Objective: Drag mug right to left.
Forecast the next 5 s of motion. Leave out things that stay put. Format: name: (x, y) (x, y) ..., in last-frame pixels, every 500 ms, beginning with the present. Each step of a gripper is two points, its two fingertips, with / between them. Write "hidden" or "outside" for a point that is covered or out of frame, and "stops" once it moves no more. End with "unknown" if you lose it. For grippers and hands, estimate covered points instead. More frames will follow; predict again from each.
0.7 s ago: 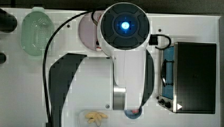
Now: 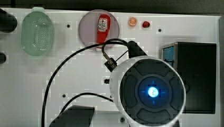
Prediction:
green mug: hidden hidden (127, 80) (127, 80) (126, 81) (123, 82) (117, 81) (107, 81) (95, 80) (84, 78) (73, 77)
gripper: (131, 89)/(114, 69) (125, 82)/(108, 72) (124, 83)/(108, 80) (123, 79)/(108, 77) (121, 82)/(109, 81) (114, 81)/(109, 81) (110, 79)/(105, 79) (99, 80)/(94, 80) (87, 78)/(82, 78) (75, 77)/(70, 76) (64, 76)/(59, 76)

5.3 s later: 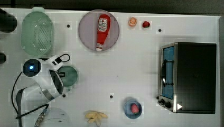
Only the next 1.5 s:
green mug: (67, 76) (58, 77) stops
gripper: (58, 76)/(53, 76) (50, 77)/(45, 77) (54, 80)/(41, 79) (59, 59)/(38, 53)

